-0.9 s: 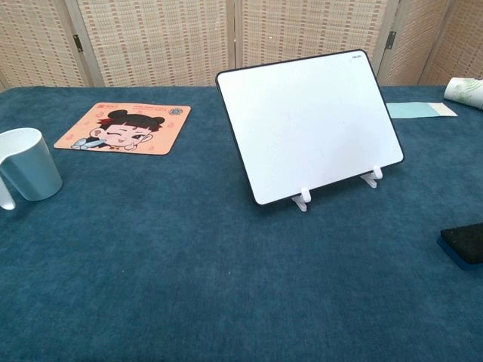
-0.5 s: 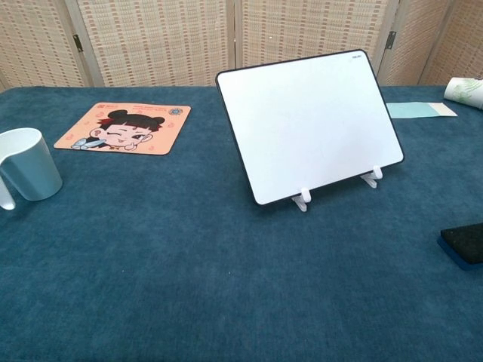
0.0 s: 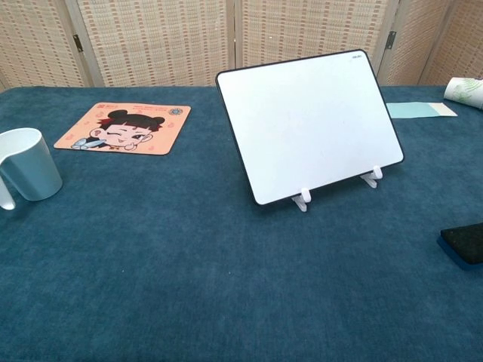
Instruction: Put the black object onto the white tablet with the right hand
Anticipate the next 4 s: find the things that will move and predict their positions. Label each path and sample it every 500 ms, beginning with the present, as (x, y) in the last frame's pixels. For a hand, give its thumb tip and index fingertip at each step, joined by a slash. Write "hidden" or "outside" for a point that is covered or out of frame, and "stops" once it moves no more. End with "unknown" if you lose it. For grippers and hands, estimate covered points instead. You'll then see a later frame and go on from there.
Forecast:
black and blue whiteboard eraser: (472, 245) (472, 245) (472, 245) (466, 233) (440, 173) (374, 132) (346, 120) (341, 120) (341, 120)
right robot hand: outside outside (481, 258)/(479, 216) (479, 246)/(475, 210) (456, 188)/(447, 153) (389, 147)/(383, 115) (358, 136)/(356, 105) (360, 136)/(350, 87) (385, 139)/(367, 72)

